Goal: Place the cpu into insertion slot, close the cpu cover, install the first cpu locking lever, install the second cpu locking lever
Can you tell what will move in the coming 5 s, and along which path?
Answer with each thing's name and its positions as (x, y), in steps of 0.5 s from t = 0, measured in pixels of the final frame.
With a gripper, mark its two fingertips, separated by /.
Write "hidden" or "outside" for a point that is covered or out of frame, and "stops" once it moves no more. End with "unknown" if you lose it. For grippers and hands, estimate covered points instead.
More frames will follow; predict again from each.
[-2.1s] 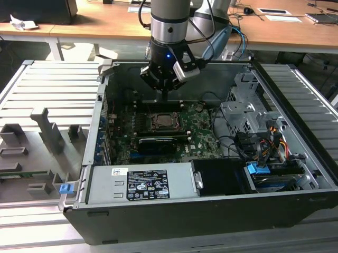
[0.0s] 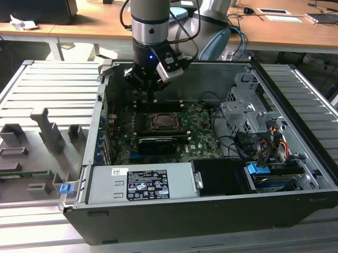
metal cpu locking lever: (148, 108) (148, 108) (148, 108) (148, 108) (148, 108) (148, 108) (148, 108) (149, 108) (150, 108) (151, 108) (158, 108)
gripper: (149, 102)/(149, 102) (143, 103)/(143, 103) (139, 103)/(139, 103) (138, 103)/(138, 103) (138, 102)/(138, 102) (138, 102)/(138, 102) (142, 101)/(142, 101) (143, 101)/(143, 101) (147, 102)/(146, 102) stops

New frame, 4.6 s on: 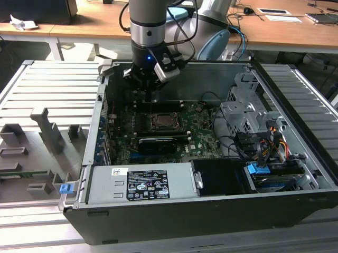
metal cpu locking lever: (152, 108) (159, 108) (162, 108) stops

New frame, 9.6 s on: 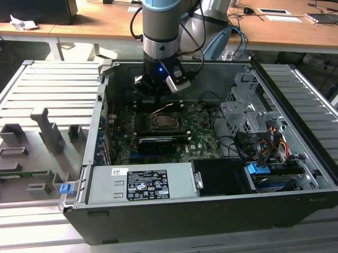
gripper: (157, 105)/(156, 105) (159, 106)/(159, 106) (160, 107)/(160, 107) (161, 107)/(161, 107) (163, 107)/(162, 107) (164, 107)/(164, 107) (165, 108)/(165, 108) (167, 108)/(167, 108) (168, 109)/(167, 109) stops

